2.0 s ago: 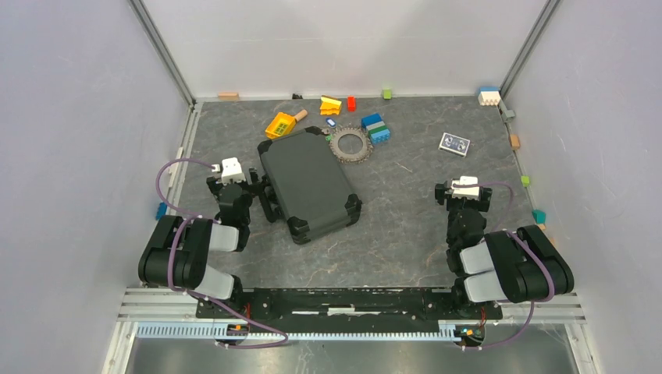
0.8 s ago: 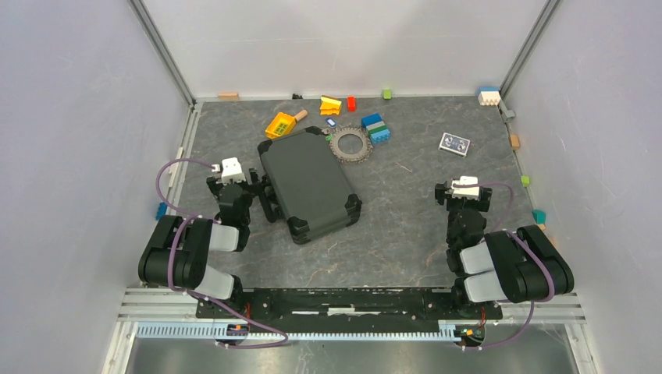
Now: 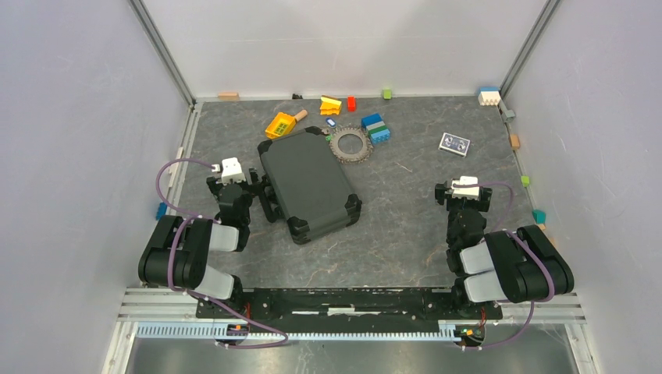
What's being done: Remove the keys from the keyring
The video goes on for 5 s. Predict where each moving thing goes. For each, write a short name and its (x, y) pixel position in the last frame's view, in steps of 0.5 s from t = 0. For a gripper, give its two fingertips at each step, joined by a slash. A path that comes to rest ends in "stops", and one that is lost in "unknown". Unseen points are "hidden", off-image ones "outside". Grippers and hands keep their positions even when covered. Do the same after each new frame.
large metal keyring: (351, 145) (351, 145) (351, 145) (351, 145) (351, 145) (351, 145) (351, 145) (348, 144) (366, 147) (387, 151) (412, 169)
key with green tag: (328, 137) (328, 137) (328, 137) (328, 137) (328, 137) (328, 137) (328, 137) (327, 136) (351, 146) (379, 157) (389, 182)
key with blue tag: (331, 122) (331, 122) (331, 122) (331, 122) (331, 122) (331, 122) (331, 122) (329, 122) (347, 137) (368, 154) (386, 183)
robot's left gripper: (225, 180)/(251, 174) (225, 180)/(251, 174) (225, 180)/(251, 174) (220, 173)/(247, 161) (230, 168)/(258, 155) (230, 179)/(259, 171) (232, 181)/(261, 173) (232, 181)/(262, 173) (233, 181)/(262, 174) (228, 181)/(258, 173) (244, 163)/(271, 160)
robot's right gripper: (448, 180)/(478, 182) (448, 180)/(478, 182) (456, 170)/(486, 179) (442, 178)/(471, 183) (418, 178)/(445, 180) (383, 161)/(400, 167) (364, 143)/(377, 147) (366, 141)/(371, 143) (373, 146)/(373, 146) (396, 138)/(396, 138) (423, 153)/(423, 153)

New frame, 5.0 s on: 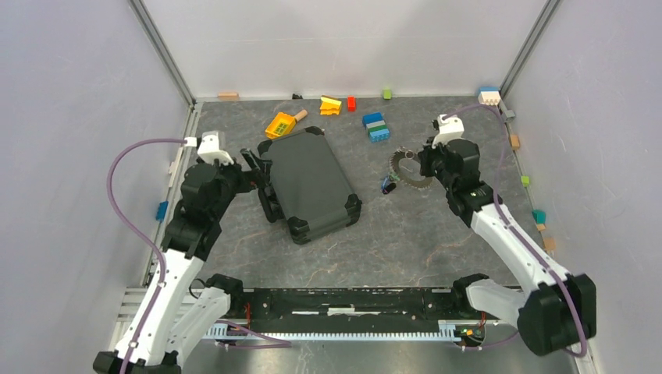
large metal keyring: (412, 168) (414, 182) (400, 187) (385, 193) (361, 219) (356, 226) (359, 233) (359, 227) (363, 214) (371, 208) (369, 210)
key with green tag: (389, 182) (398, 194) (387, 196) (373, 204) (349, 231) (354, 239) (358, 251) (354, 243) (355, 234) (362, 228) (356, 226)
key with blue tag: (386, 183) (393, 193) (384, 196) (369, 209) (344, 236) (350, 243) (354, 255) (347, 244) (348, 234) (355, 229) (352, 226)
robot's left gripper: (243, 165)/(270, 161) (264, 146)/(290, 147) (297, 164)/(323, 175) (286, 170)/(313, 182) (288, 172)/(313, 188) (300, 175)/(321, 196) (315, 181)/(334, 203) (327, 191)/(342, 216) (316, 192)/(335, 214) (319, 195)/(336, 216) (333, 207)/(348, 232)
robot's right gripper: (422, 153)/(422, 153) (424, 165)/(424, 165) (405, 172)/(405, 172) (391, 180)/(391, 180) (368, 204)/(368, 204) (364, 214)/(364, 214) (367, 213)/(367, 213) (368, 212)/(368, 212) (373, 193)/(373, 193) (380, 187)/(380, 187) (378, 190)/(378, 190)

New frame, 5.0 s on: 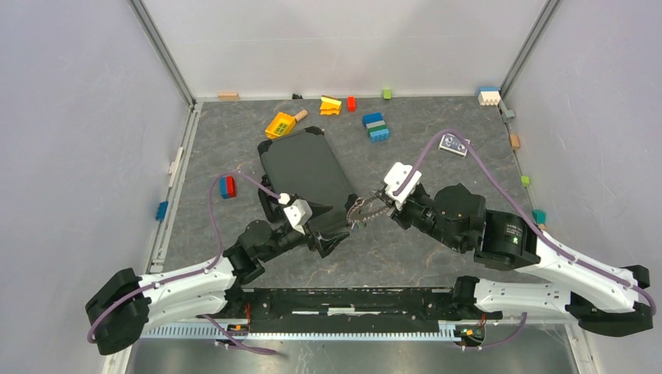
key with green tag: (356, 226) (357, 239) (357, 234) (357, 231) (353, 234) (351, 237) (348, 233) (347, 232) (345, 228) (338, 221) (330, 211)
robot's left gripper: (333, 207)/(348, 232) (337, 206)/(351, 232) (336, 210)/(349, 236) (339, 213)/(352, 240) (344, 215)/(355, 241) (345, 215)/(356, 241) (347, 218)/(355, 239) (349, 224)/(353, 234) (348, 225)/(351, 232) (337, 208)/(342, 215) (322, 201)/(327, 208)

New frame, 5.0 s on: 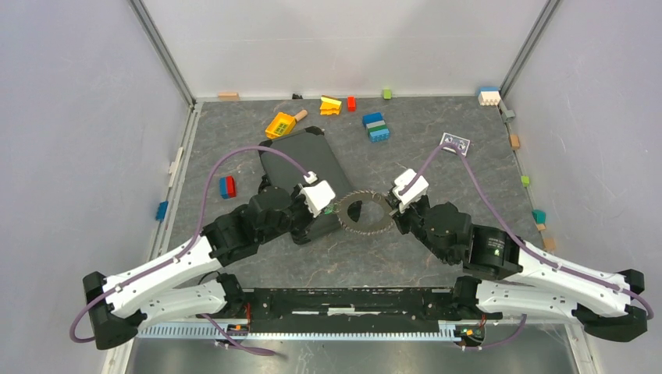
large metal keyring: (365, 213) (357, 217) (325, 216) (330, 201) (327, 210) (322, 216) (315, 219) (309, 219) (310, 218) (313, 215) (319, 212)
key with green tag: (330, 211) (336, 212) hidden (316, 198) stops
robot's left gripper: (322, 200)/(326, 207) (321, 203)/(324, 211) (314, 188)/(317, 196) (305, 179)/(308, 186) (310, 188)/(310, 188) (311, 192)/(311, 192) stops
robot's right gripper: (387, 195)/(387, 195) (395, 201)/(395, 201) (388, 206)/(405, 199) (394, 195)/(421, 189) (441, 179)/(466, 186) (453, 196)/(480, 200) (445, 181)/(475, 182) stops

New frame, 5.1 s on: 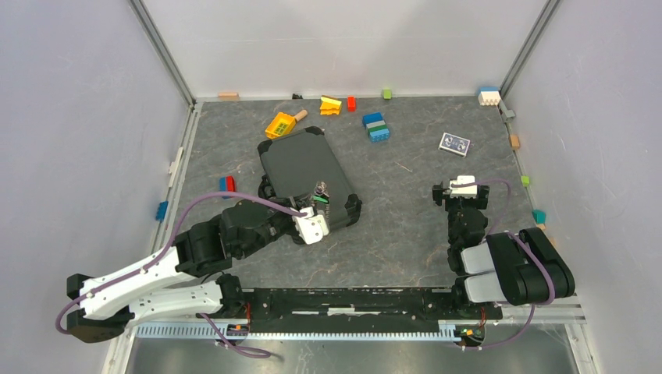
large metal keyring: (321, 212) (318, 216) (314, 221) (318, 222) (322, 223) (326, 224) (328, 229) (331, 235) (332, 241) (329, 247) (334, 239)
key with green tag: (321, 199) (321, 201) (322, 204) (326, 205) (330, 207) (334, 209) (339, 214) (344, 220) (347, 227) (347, 234) (344, 233)
robot's left gripper: (310, 195)/(310, 195) (311, 195)/(311, 195) (314, 198)/(314, 198) (326, 207)/(326, 207) (336, 214)/(336, 214) (328, 202)/(328, 202) (332, 182)/(332, 182) (345, 201)/(345, 201) (343, 218)/(343, 218) (344, 224)/(344, 224) (344, 225)/(344, 225)
robot's right gripper: (444, 181)/(474, 180) (444, 181)/(474, 180) (444, 181)/(474, 180) (444, 181)/(474, 180) (446, 181)/(476, 181) (445, 155)/(476, 160) (399, 177)/(420, 163) (378, 221)/(385, 196) (374, 232)/(376, 216) (356, 251)/(357, 225) (338, 246)/(340, 228)

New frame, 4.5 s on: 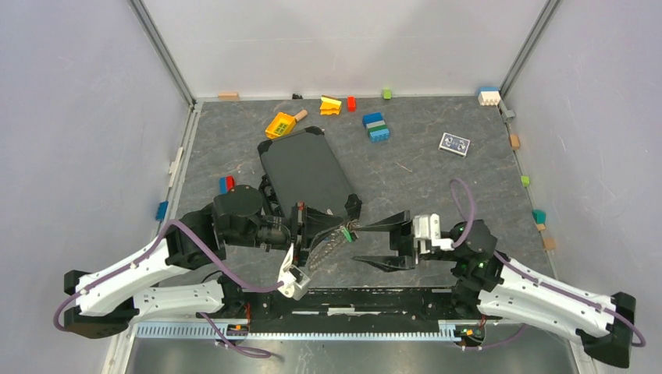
large metal keyring: (329, 247) (335, 238) (339, 233) (340, 239) (340, 245) (337, 244) (334, 250) (331, 249) (331, 248) (336, 253) (343, 255)
robot's right gripper: (352, 255)/(352, 229) (337, 244)/(340, 229) (337, 240)/(341, 223) (339, 242)/(344, 221) (342, 244)/(348, 219) (346, 237)/(350, 221) (341, 241)/(345, 224) (343, 234)/(344, 228) (347, 232)/(349, 226) stops

